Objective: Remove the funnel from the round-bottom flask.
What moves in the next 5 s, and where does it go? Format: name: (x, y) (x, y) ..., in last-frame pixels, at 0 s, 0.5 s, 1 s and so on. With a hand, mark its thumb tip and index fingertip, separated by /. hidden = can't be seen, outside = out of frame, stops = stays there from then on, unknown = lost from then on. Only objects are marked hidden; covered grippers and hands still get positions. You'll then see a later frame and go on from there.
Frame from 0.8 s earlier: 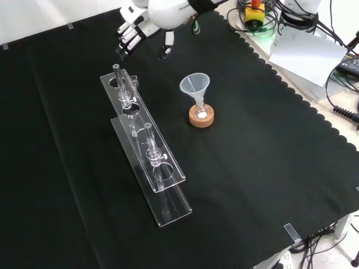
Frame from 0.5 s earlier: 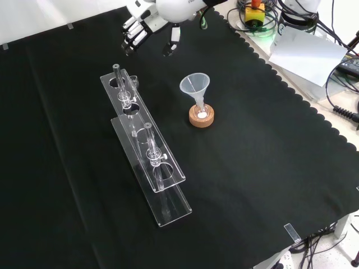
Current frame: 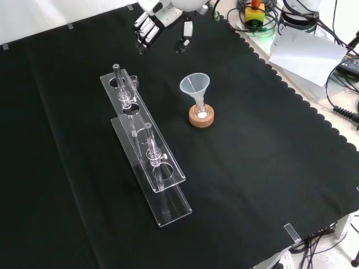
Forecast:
translucent plastic funnel: (196, 89) (196, 89) (196, 89) (196, 89) (196, 89) (196, 89) (196, 89) (196, 89) (197, 89) (201, 87) (202, 81)
five-fingered robot hand: (178, 51)/(142, 53) (193, 53)/(156, 58) (203, 57)/(163, 66) (213, 62)/(169, 73) (217, 68)/(173, 80) (221, 74)/(176, 88) (222, 78)/(177, 91) (222, 81)/(178, 94) (221, 84)/(178, 98) (221, 85)/(183, 97) (221, 81)/(186, 91)

